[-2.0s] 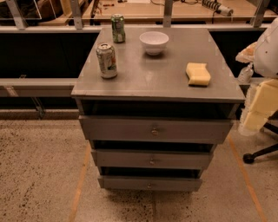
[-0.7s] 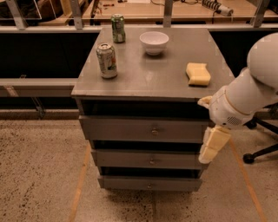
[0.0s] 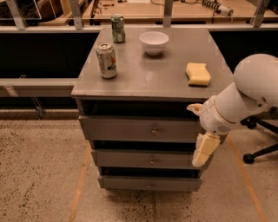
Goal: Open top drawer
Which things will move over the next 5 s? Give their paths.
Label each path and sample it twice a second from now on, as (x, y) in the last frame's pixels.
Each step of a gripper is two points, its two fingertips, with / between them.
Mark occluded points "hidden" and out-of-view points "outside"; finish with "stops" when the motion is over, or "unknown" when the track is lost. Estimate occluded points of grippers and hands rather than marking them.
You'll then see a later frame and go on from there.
grey top drawer: (155, 123) (155, 123) (155, 123) (155, 123) (155, 123) (155, 123) (155, 123) (156, 128) (156, 132) stops
robot gripper: (187, 108)/(196, 165) (182, 108)/(193, 164) (177, 108)/(189, 163) (175, 109)/(187, 161) (174, 111)/(185, 159) (173, 114)/(183, 157) (173, 116)/(179, 149) (175, 124)/(177, 143) (175, 132)/(177, 144) (176, 132)/(178, 141) (176, 128)/(179, 152)

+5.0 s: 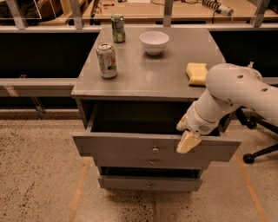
grey top drawer: (156, 133) (156, 133) (156, 133) (156, 133) (156, 133) (156, 133) (156, 133) (156, 133) (156, 134) (157, 137) (157, 144)
robot gripper: (176, 128)/(179, 152) (176, 118)/(179, 155) (172, 125)/(173, 142) (174, 128)/(175, 131) (173, 127)/(175, 130) (170, 128)/(171, 131) (167, 128)/(168, 131) (165, 132)/(167, 136) (164, 134)/(166, 138) (167, 141)/(169, 144) (169, 151)/(171, 154)

